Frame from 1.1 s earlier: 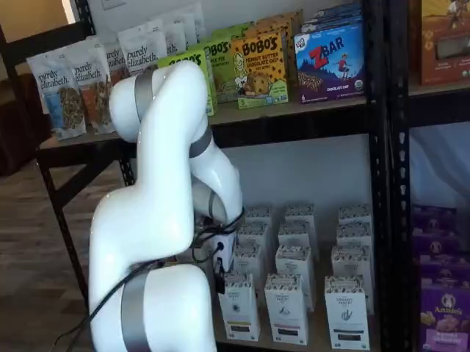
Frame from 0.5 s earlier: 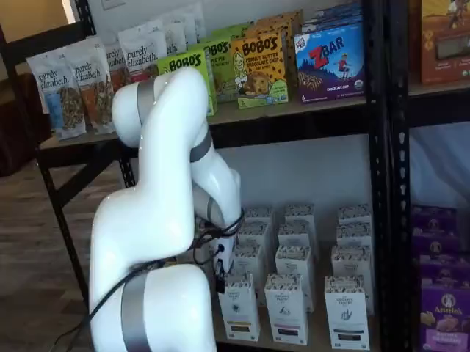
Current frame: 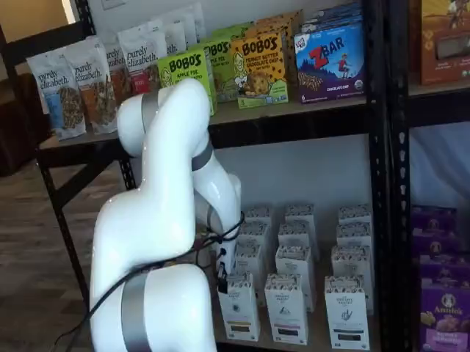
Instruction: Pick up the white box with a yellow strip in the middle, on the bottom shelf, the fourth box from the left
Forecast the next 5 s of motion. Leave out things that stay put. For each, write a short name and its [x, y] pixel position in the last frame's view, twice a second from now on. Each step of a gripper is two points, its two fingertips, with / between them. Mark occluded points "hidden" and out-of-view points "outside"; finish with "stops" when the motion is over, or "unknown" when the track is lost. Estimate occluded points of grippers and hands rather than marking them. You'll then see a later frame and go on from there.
gripper: [222, 285]/[230, 262] [226, 284]/[233, 261] [231, 284]/[237, 262] [234, 286]/[241, 265] [235, 290]/[241, 269] [236, 292]/[242, 271] [237, 293]/[243, 272] [236, 294]/[242, 273] [235, 295]/[241, 276] [235, 296]/[240, 278] [235, 295]/[238, 282]

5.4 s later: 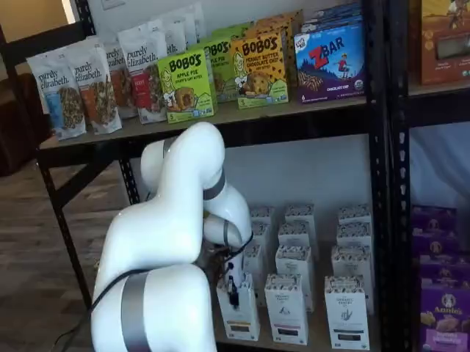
white box with yellow strip: [238, 307] [236, 308] [233, 310] [229, 315] [227, 320] [226, 323] [226, 325] [226, 324] [228, 317] [229, 308] [228, 304]
gripper: [234, 295]/[238, 281] [233, 295]/[237, 283] [230, 297]/[233, 285] [225, 303]/[229, 291] [222, 308]/[226, 295] [222, 312]/[226, 298] [221, 315]/[226, 301] [221, 313]/[226, 298] [223, 304]/[227, 289] [224, 295]/[228, 279] [221, 288]/[226, 273]

